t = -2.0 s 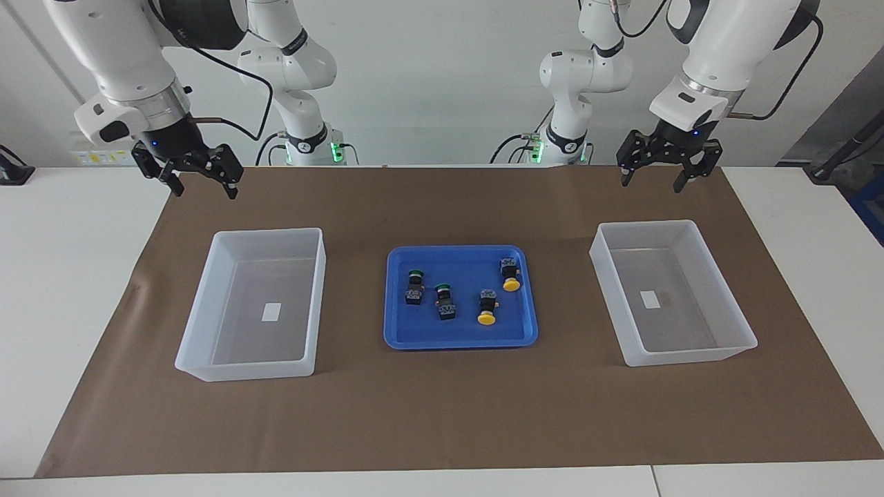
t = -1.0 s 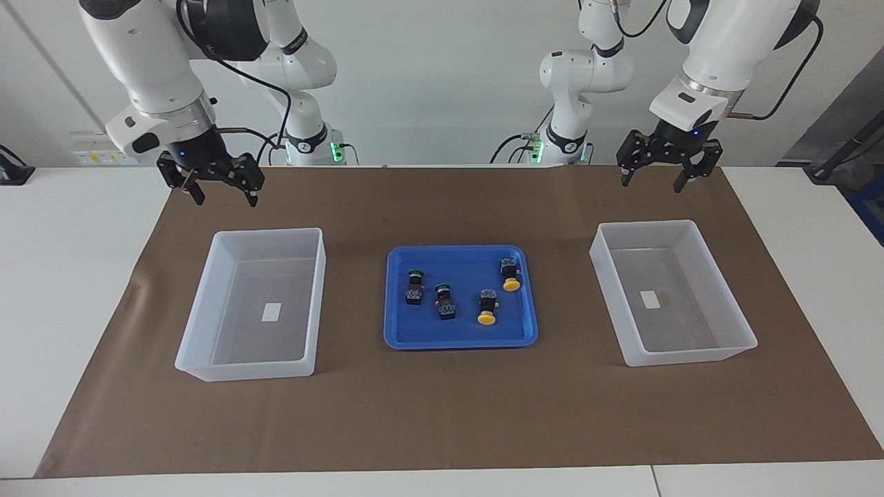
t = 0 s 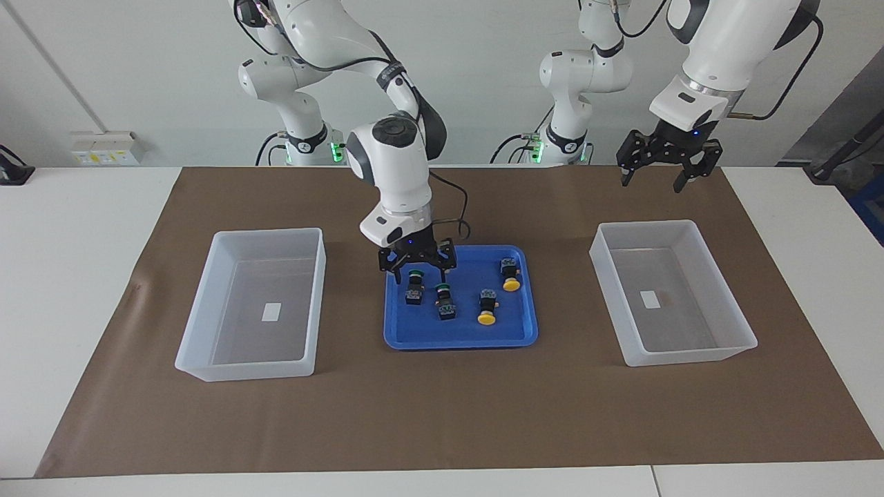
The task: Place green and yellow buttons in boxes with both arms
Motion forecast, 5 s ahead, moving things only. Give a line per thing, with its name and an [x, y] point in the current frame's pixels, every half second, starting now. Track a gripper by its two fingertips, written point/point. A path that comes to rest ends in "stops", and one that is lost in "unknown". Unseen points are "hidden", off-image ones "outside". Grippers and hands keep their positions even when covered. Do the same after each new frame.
green push button: [445, 301] [445, 301] [445, 301] [439, 300] [390, 299] [239, 320] [256, 326] stops
robot's right gripper: [405, 285]/[446, 283] [428, 299]/[464, 291] [435, 307]/[452, 302] [423, 303]/[439, 299] [284, 305]/[305, 302] [232, 321]/[251, 317] [248, 326]/[266, 323] [230, 329]/[273, 321] [249, 304]/[296, 299] [352, 281]/[395, 282] [397, 285]/[434, 284]

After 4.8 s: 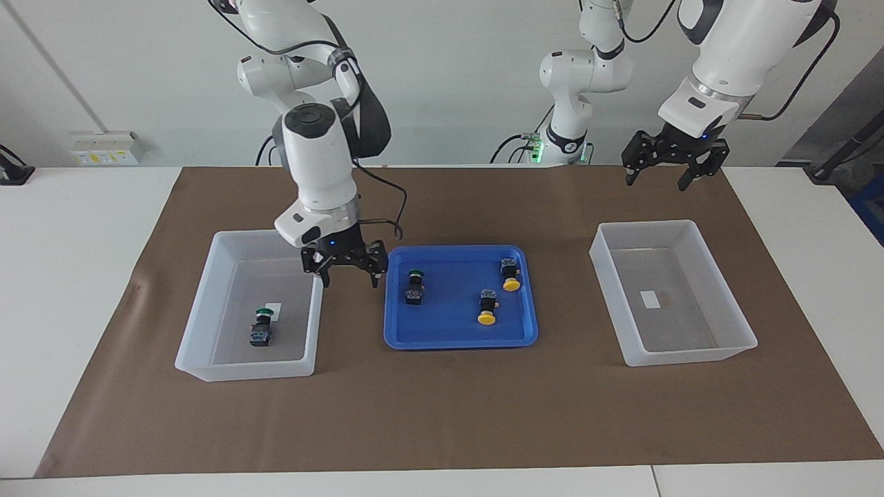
green push button: [414, 287] [414, 287] [420, 290] [359, 295] [293, 297] [253, 294] [271, 290] stops
yellow push button: [488, 306] [488, 306] [488, 306] [488, 306] [488, 306] [488, 306] [488, 306] [488, 306] [484, 306] [550, 291] [609, 284]
robot's left gripper: [632, 182]/[680, 186] [632, 182]/[680, 186] [632, 182]/[680, 186] [631, 182]/[679, 186] [626, 188]/[675, 193] [567, 222]/[614, 230] [507, 268]/[548, 276] [473, 298]/[511, 306] [473, 302]/[496, 306] [520, 291]/[538, 291] [626, 279]/[644, 277]
robot's right gripper: [387, 282]/[427, 282] [399, 285]/[436, 285] [412, 289]/[426, 289] [383, 286]/[398, 287] [277, 297]/[294, 296] [245, 288]/[261, 285] [266, 287]/[280, 284] [245, 290]/[285, 285] [225, 270]/[271, 268] [182, 202]/[233, 202] [179, 201]/[229, 201]

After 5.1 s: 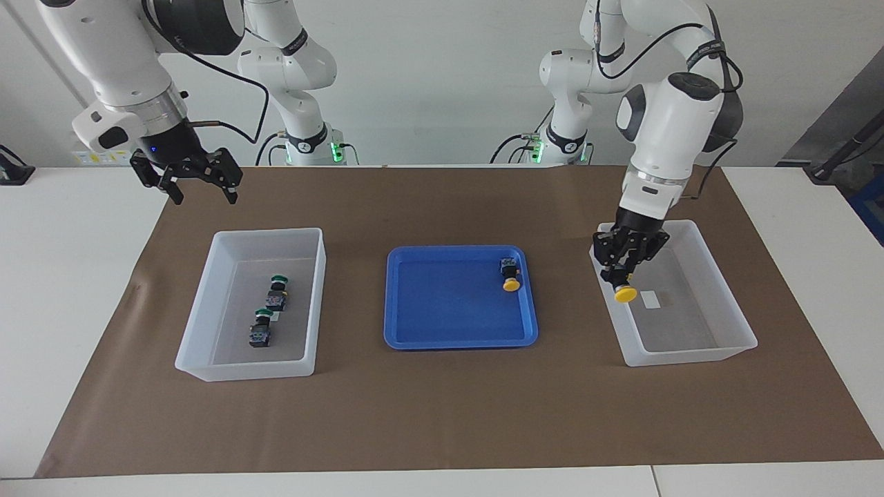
yellow push button: [623, 283] [681, 299] [659, 324] [651, 335] stops
yellow push button: [510, 273] [510, 273] [510, 273] [510, 273] [510, 273] [510, 273] [510, 273] [510, 273] [510, 273] [508, 280] [561, 283]
robot's left gripper: [644, 280]/[662, 277] [670, 295]/[687, 292] [647, 321]/[664, 320] [648, 332]/[676, 330] [637, 296]/[679, 296] [541, 274]/[581, 276] [501, 266]/[538, 267] [483, 266]/[519, 266] [480, 267]/[514, 266] [492, 273]/[507, 273] [539, 273]/[556, 271]

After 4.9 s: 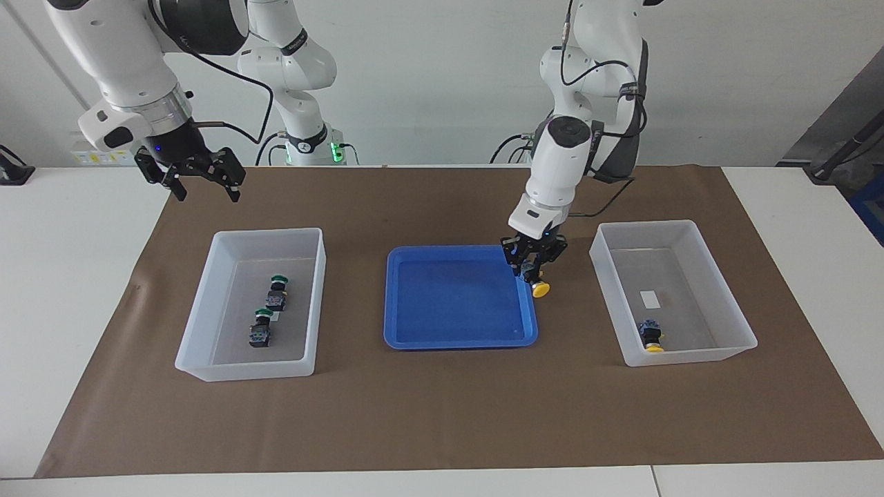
yellow push button: [535, 280] [624, 288] [681, 292] [690, 311] [682, 334] [674, 337] stops
robot's left gripper: [518, 274]/[535, 273] [602, 280]/[620, 278] [680, 283]/[700, 284] [676, 305]/[695, 307] [666, 326]/[684, 328] [662, 328]/[699, 332] [666, 294]/[711, 295] [621, 236]/[665, 235] [648, 212]/[698, 213] [646, 190]/[695, 190] [644, 177]/[695, 181]

